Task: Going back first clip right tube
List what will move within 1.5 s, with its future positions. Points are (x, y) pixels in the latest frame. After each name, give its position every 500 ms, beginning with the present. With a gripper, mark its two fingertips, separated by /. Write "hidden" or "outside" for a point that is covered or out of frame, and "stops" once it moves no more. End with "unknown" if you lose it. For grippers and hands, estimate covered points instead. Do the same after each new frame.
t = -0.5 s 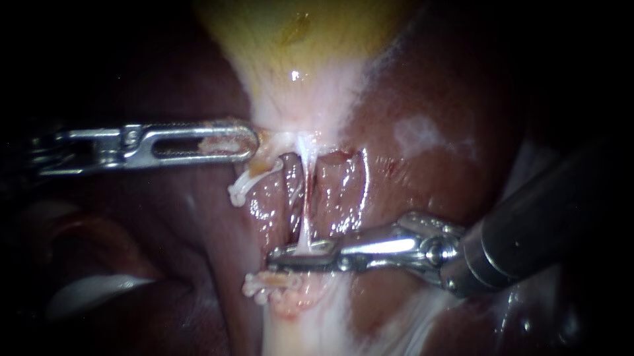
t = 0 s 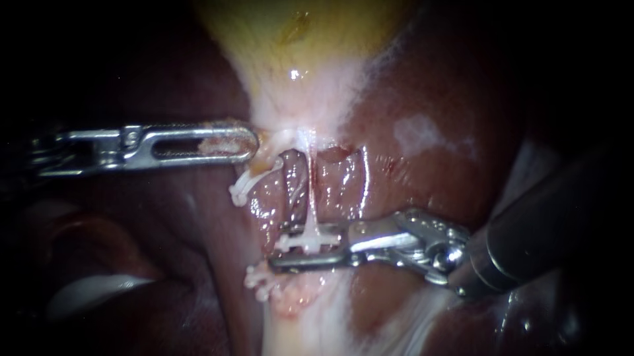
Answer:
left gripper: (259, 143)/(255, 136) (258, 145)/(254, 138) (266, 150)/(262, 143) (287, 161)/(282, 154)
right gripper: (283, 231)/(269, 264) (309, 210)/(298, 257) (350, 190)/(346, 246) (376, 173)/(377, 234)

